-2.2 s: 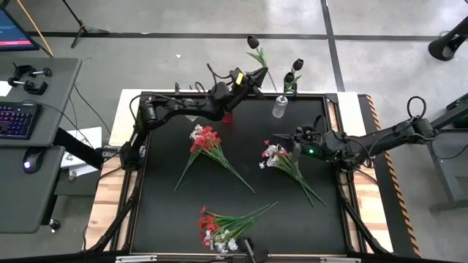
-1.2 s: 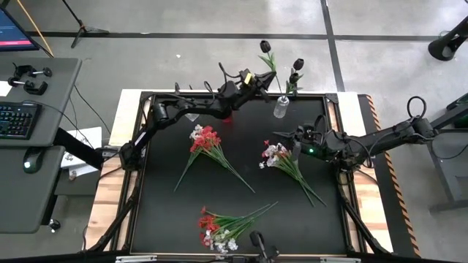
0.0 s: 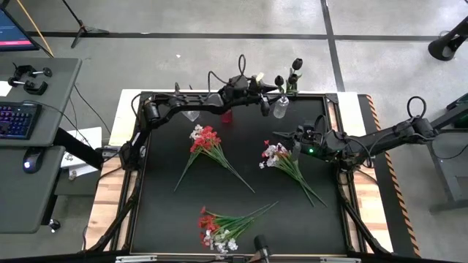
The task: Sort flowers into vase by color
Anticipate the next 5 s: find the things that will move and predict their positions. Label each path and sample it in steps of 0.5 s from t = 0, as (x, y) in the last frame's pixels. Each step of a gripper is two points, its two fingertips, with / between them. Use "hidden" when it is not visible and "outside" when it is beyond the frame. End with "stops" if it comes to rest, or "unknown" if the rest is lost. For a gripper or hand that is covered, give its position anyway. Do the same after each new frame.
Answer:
red flower bunch: (215, 152) (215, 152) (215, 152) (215, 152) (215, 152) (215, 152) (215, 152) (213, 144) (211, 137) (199, 94) (213, 48)
white flower bunch: (195, 148) (195, 148) (195, 148) (195, 148) (195, 148) (195, 148) (195, 148) (196, 153) (198, 157) stops
left gripper: (279, 87)/(281, 96) (248, 75)/(254, 86) (231, 106)/(228, 121) (214, 123)/(211, 135) (196, 140)/(193, 149) (179, 147)/(176, 158) (178, 144)/(176, 156) (177, 141)/(178, 151) (175, 137)/(179, 145) stops
right gripper: (273, 131)/(279, 142) (273, 131)/(279, 142) (271, 131)/(277, 141) (254, 152)/(260, 161) (238, 173)/(244, 180) (224, 157)/(218, 167) (224, 157)/(217, 164) (225, 149)/(221, 155) (226, 142)/(224, 146) (212, 111)/(211, 114) (216, 70)/(215, 72)

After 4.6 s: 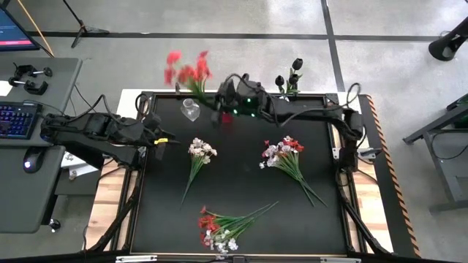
red flower bunch: (196, 81) (217, 39) (224, 50) (226, 53) (227, 55) (226, 61) (223, 79) (220, 85) (214, 86) (213, 84) (213, 82)
right gripper: (208, 102)/(206, 105) (219, 61)/(217, 64) (220, 69)/(219, 72) (222, 70)/(221, 73) (224, 71)/(223, 74) (223, 76)/(222, 79) (226, 90)/(224, 93) (234, 99)/(232, 109) (266, 141)/(263, 151) (291, 163)/(285, 173) (295, 165)/(289, 175)

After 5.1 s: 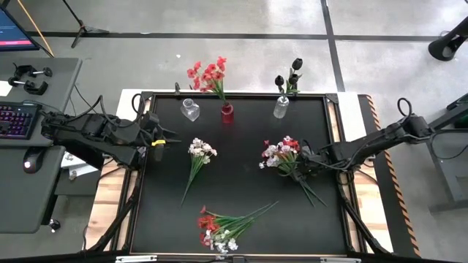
red flower bunch: (290, 161) (285, 161) (285, 161) (285, 161) (285, 161) (285, 160) (297, 153) (307, 140) (274, 120) (242, 103) (235, 73)
white flower bunch: (283, 164) (273, 167) (273, 167) (273, 167) (273, 166) (273, 166) (283, 162) (296, 156) (291, 151) stops
right gripper: (295, 166)/(288, 175) (284, 161)/(279, 167) (287, 164)/(279, 172) (291, 169)/(283, 176) (290, 171)/(284, 176) (289, 173)/(285, 175) (298, 168)/(295, 170) (308, 157)/(305, 159) (287, 135)/(285, 138) (245, 118)/(243, 121) (232, 86)/(229, 88)

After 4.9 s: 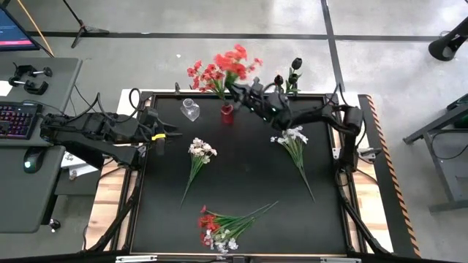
red flower bunch: (235, 72) (231, 73) (226, 74) (222, 75) (222, 80) (223, 86) (222, 91) stops
red flower bunch: (222, 223) (222, 223) (222, 223) (222, 223) (222, 223) (222, 223) (222, 223) (222, 223) (222, 223) (222, 221) (222, 212)
white flower bunch: (230, 232) (230, 232) (230, 232) (230, 232) (230, 232) (230, 232) (230, 232) (230, 232) (230, 232) (230, 231) (231, 223)
left gripper: (178, 127)/(184, 134) (178, 127)/(184, 134) (179, 127)/(184, 134) (179, 126)/(184, 134) (179, 126)/(184, 134) (179, 126)/(184, 134) (181, 129)/(186, 137) (186, 135)/(190, 145) (187, 137)/(191, 147) stops
right gripper: (232, 85)/(230, 88) (230, 86)/(228, 89) (229, 86)/(227, 89) (227, 87)/(226, 90) (229, 90)/(228, 96) (238, 94)/(236, 105) (252, 124)/(250, 136) (260, 186)/(262, 196) (240, 210)/(245, 219) (234, 214)/(238, 221) (236, 209)/(237, 212)

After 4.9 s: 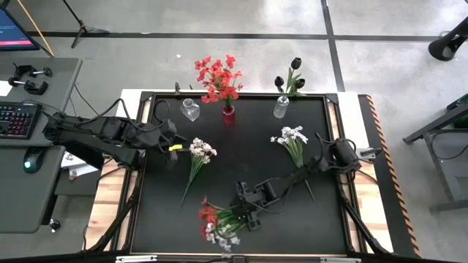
red flower bunch: (222, 216) (220, 195) (223, 184) (225, 160) (228, 133) (230, 106) (219, 111) (218, 110) (219, 108) (220, 106) (222, 110)
white flower bunch: (231, 227) (230, 206) (233, 193) (233, 193) (232, 196) stops
left gripper: (187, 140)/(191, 150) (187, 138)/(191, 149) (187, 137)/(191, 147) (189, 135)/(193, 146) (191, 134)/(196, 144) (194, 132)/(199, 143) (219, 129)/(222, 142) (227, 127)/(231, 139) (231, 128)/(234, 135) (229, 131)/(231, 134) (220, 137)/(222, 140)
right gripper: (236, 213)/(238, 216) (235, 191)/(236, 194) (244, 179)/(246, 182) (245, 163)/(245, 166) (243, 145)/(242, 148) (241, 126)/(239, 129) (233, 126)/(232, 129) (232, 125)/(230, 128) (232, 123)/(230, 129) (230, 120)/(228, 131) (226, 123)/(225, 134)

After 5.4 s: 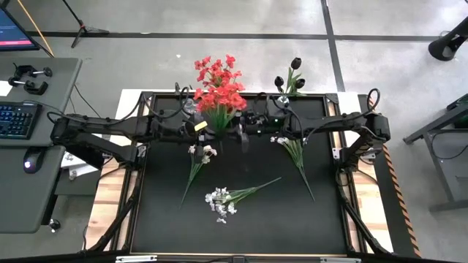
red flower bunch: (221, 108) (224, 109) (227, 109) (232, 106) (237, 103) (244, 98) (256, 89) (268, 80) (252, 76) (246, 76) (246, 76)
left gripper: (220, 134)/(222, 137) (222, 135)/(224, 138) (222, 135)/(224, 138) (214, 133)/(217, 139) (206, 132)/(210, 140) (200, 130)/(205, 139) (200, 125)/(204, 134) (199, 121)/(203, 129) (197, 113)/(202, 121) stops
right gripper: (224, 123)/(223, 134) (225, 126)/(224, 133) (226, 127)/(226, 131) (232, 124)/(231, 127) (238, 121)/(236, 124) (243, 115)/(241, 118) (245, 100)/(243, 103) (248, 85)/(246, 88) (240, 87)/(238, 90) stops

